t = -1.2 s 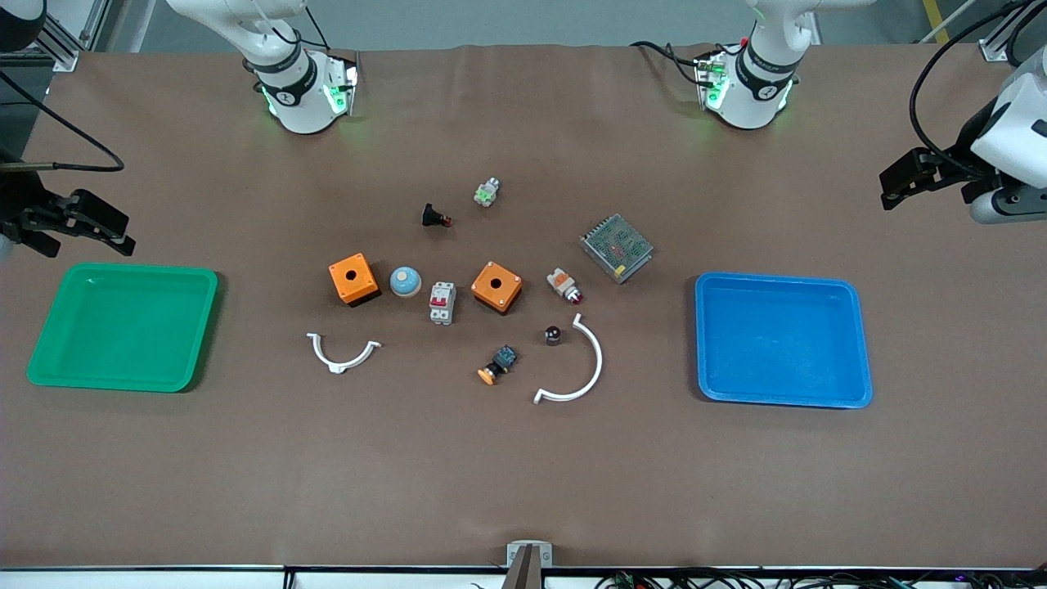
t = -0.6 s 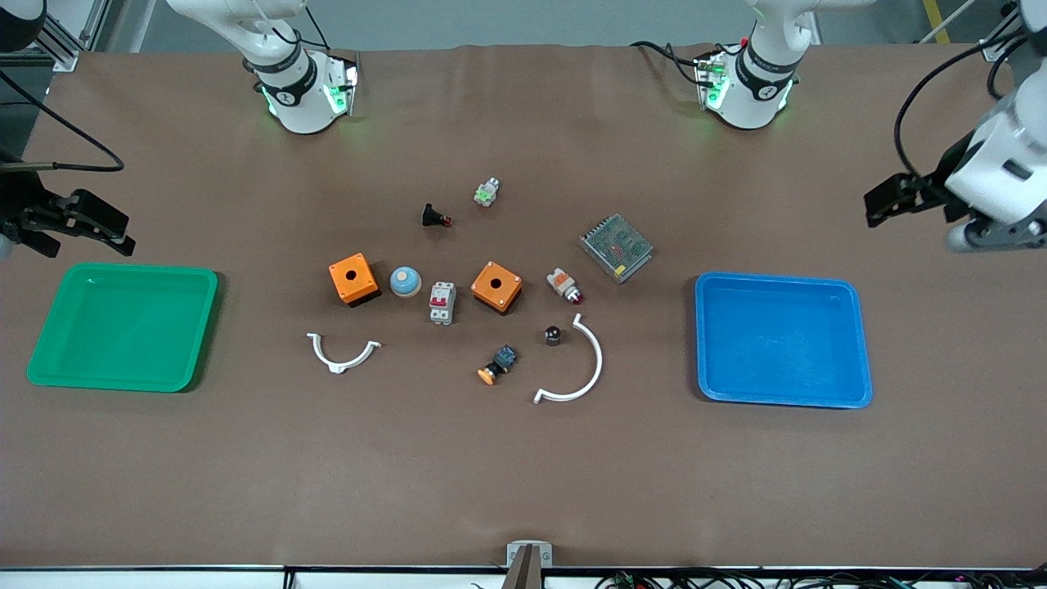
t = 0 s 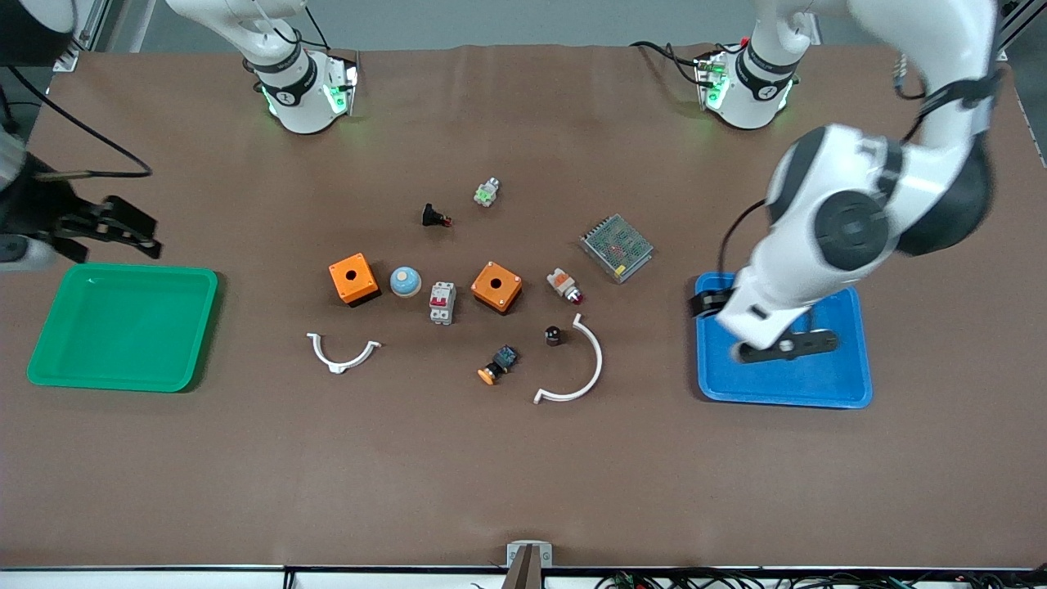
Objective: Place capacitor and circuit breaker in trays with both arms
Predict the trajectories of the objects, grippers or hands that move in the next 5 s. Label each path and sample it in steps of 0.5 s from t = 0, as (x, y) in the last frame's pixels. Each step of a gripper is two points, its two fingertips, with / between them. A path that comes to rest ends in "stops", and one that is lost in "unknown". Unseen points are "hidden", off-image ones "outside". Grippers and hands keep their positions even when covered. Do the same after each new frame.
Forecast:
white circuit breaker with red switches: (442, 303) (442, 303) (442, 303) (442, 303) (442, 303) (442, 303) (442, 303) (442, 303) (442, 303) (431, 298) (368, 303)
robot's left gripper: (709, 312)/(765, 304) (603, 346)/(646, 328) (553, 351)/(585, 333) (542, 340)/(568, 324) (544, 337)/(563, 326) (557, 356)/(571, 348) (641, 379)/(655, 368) (740, 364)/(754, 353) (778, 354)/(791, 344) (773, 354)/(786, 345) (770, 352)/(783, 343)
robot's right gripper: (87, 256)/(155, 253) (256, 272)/(314, 263) (362, 272)/(412, 267) (408, 285)/(454, 282) (415, 295)/(459, 293) (417, 300)/(460, 299) (422, 304)/(457, 303) (423, 303)/(456, 304) (428, 303)/(450, 303) (431, 300)/(449, 301) (363, 282)/(385, 285)

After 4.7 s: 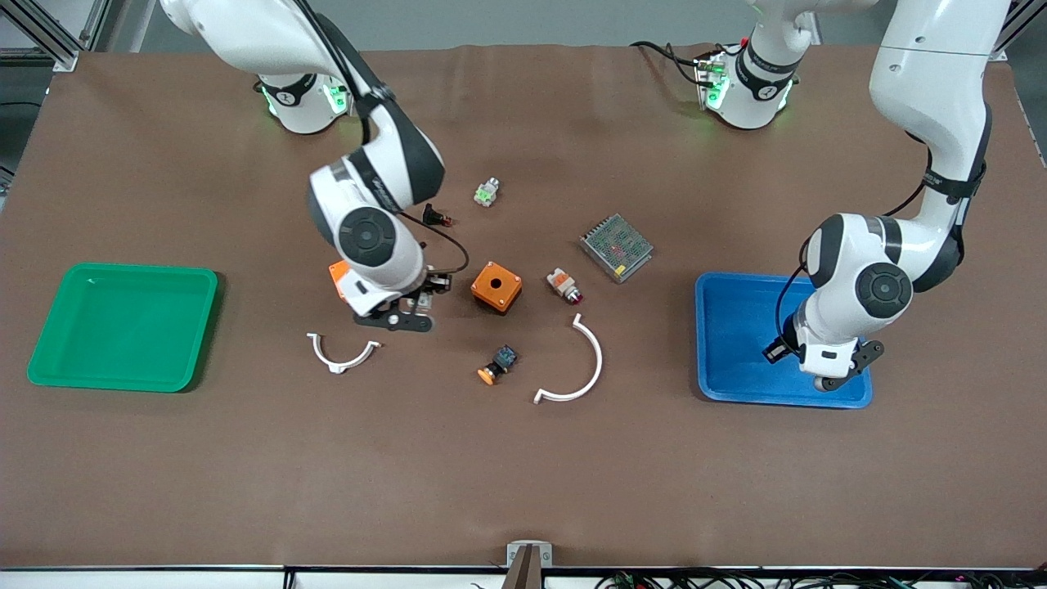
white circuit breaker with red switches: (422, 294) (317, 311) (212, 327) (110, 342) (92, 352) (120, 339) stops
robot's left gripper: (771, 353)/(784, 343) (770, 352)/(783, 342) (774, 354)/(791, 340) (798, 350)/(838, 322) (874, 325)/(930, 302) (938, 312)/(1004, 294) (971, 278)/(1045, 264) (964, 260)/(1039, 247) (912, 220)/(983, 213) (905, 216)/(976, 210) (901, 214)/(973, 209)
robot's right gripper: (412, 288)/(431, 290) (290, 292)/(314, 294) (129, 315)/(154, 315) (94, 345)/(116, 344) (75, 353)/(96, 353) (106, 341)/(124, 341) (104, 338)/(130, 339) (51, 326)/(99, 327) (28, 280)/(91, 277) (93, 258)/(155, 252) (89, 262)/(152, 256)

